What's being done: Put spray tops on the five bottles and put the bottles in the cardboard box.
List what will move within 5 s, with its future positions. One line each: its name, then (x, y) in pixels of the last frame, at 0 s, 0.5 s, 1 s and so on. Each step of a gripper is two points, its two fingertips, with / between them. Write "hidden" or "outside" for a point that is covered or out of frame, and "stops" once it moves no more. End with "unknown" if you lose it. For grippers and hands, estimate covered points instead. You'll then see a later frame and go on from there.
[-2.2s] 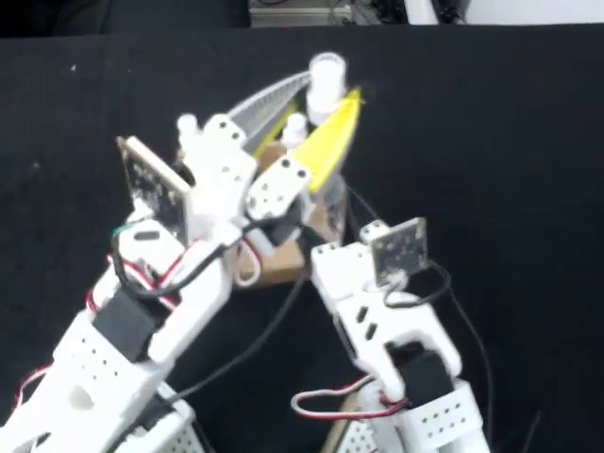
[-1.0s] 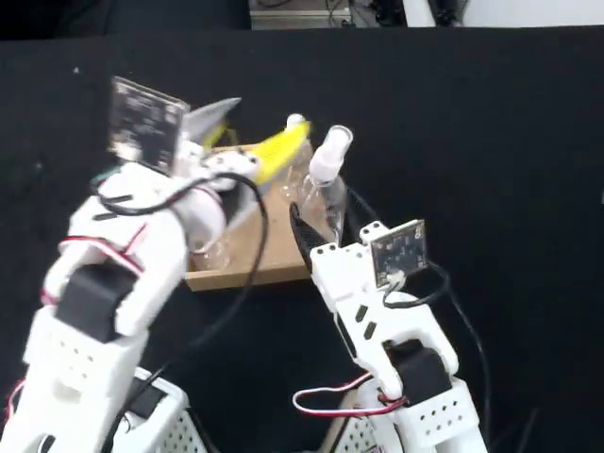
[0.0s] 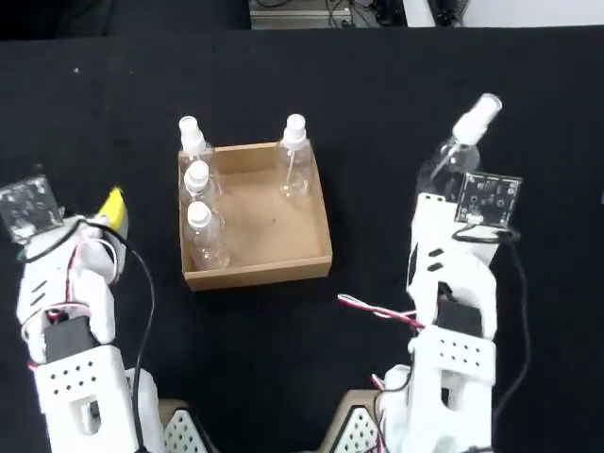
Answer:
clear plastic bottle: (445, 179) (438, 185) (441, 189) (484, 190) (535, 210) (550, 223) (550, 224) (552, 224) (554, 225) (555, 228) (558, 231)
white spray top: (475, 123) (463, 136) (468, 140) (520, 143) (572, 166) (583, 181) (581, 181) (579, 179) (581, 181) (587, 187) (594, 196)
left gripper: (68, 210)/(117, 188) (79, 228)/(127, 208) (80, 229)/(128, 210) (80, 229)/(128, 210) (80, 229)/(128, 210) (80, 229)/(128, 210) (79, 228)/(128, 208) (78, 225)/(126, 205) stops
right gripper: (423, 167)/(474, 170) (416, 175)/(465, 176) (421, 177)/(469, 181) (466, 175)/(509, 186) (518, 189)/(561, 211) (532, 201)/(577, 227) (531, 201)/(583, 232) (532, 200)/(595, 240) (534, 201)/(599, 243) (538, 205)/(591, 240) (543, 210)/(585, 239)

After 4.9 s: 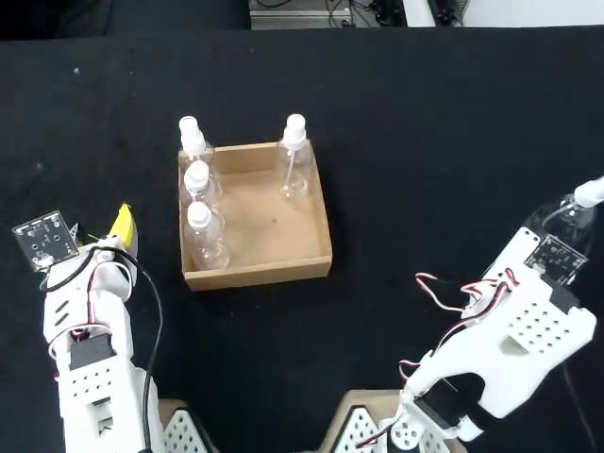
clear plastic bottle: (557, 229) (563, 240) (563, 240) (564, 240) (567, 240) (566, 238) (566, 237) (566, 236) (566, 237) (567, 238) (509, 230)
white spray top: (592, 193) (602, 211) (602, 212) (602, 212) (602, 212) (602, 211) (601, 209) (600, 209) (599, 209) (597, 209) (538, 196)
right gripper: (542, 208)/(585, 237) (546, 218)/(586, 245) (546, 218)/(602, 269) (552, 212)/(602, 275) (564, 208)/(602, 251) (562, 203)/(600, 245) (560, 199)/(596, 239) (559, 199)/(595, 238) (560, 202)/(596, 239) (561, 205)/(596, 240) (501, 197)/(538, 225)

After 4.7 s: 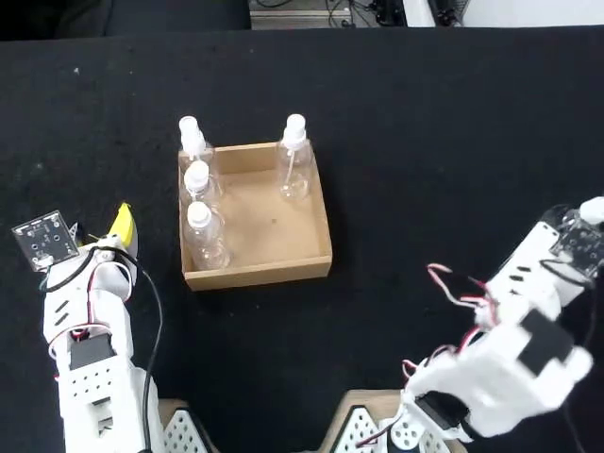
clear plastic bottle: (567, 238) (471, 224) (374, 211) (312, 204) (303, 208) (294, 210) (293, 213) (293, 215) (290, 216) (282, 220) (285, 220)
white spray top: (596, 210) (499, 188) (401, 166) (336, 155) (318, 160) (305, 163) (299, 169) (296, 174) (293, 175) (283, 179) (287, 180)
right gripper: (562, 206)/(596, 241) (460, 192)/(500, 214) (358, 177)/(403, 187) (292, 172)/(339, 172) (279, 181)/(325, 176) (269, 181)/(314, 176) (267, 186)/(310, 180) (268, 193)/(308, 183) (266, 194)/(305, 184) (256, 198)/(295, 187) (259, 198)/(300, 185)

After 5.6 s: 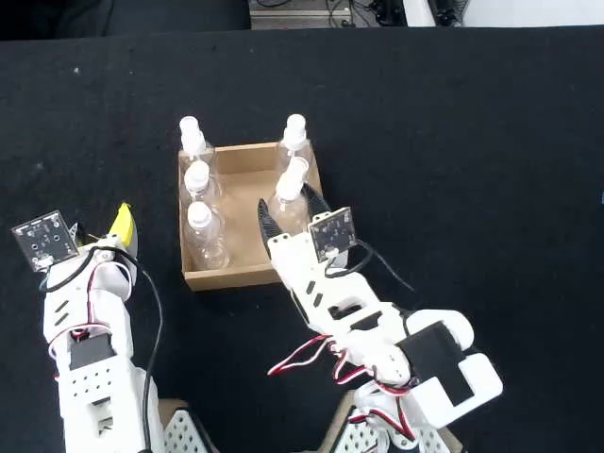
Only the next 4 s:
clear plastic bottle: (288, 220) (292, 225) (296, 229) stops
white spray top: (292, 180) (297, 191) (302, 200) stops
left gripper: (77, 223)/(126, 203) (77, 223)/(126, 203) (77, 223)/(125, 203) (77, 223)/(124, 203) (77, 223)/(124, 203) (83, 241)/(94, 237) (93, 266)/(102, 260) (102, 278)/(109, 275) (115, 294)/(123, 293)
right gripper: (261, 198)/(305, 183) (262, 198)/(313, 179) (265, 193)/(323, 170) (275, 170)/(343, 143) (286, 147)/(363, 116) (404, 207)/(422, 206) (415, 253)/(425, 252) (409, 267)/(418, 266) (409, 267)/(418, 266)

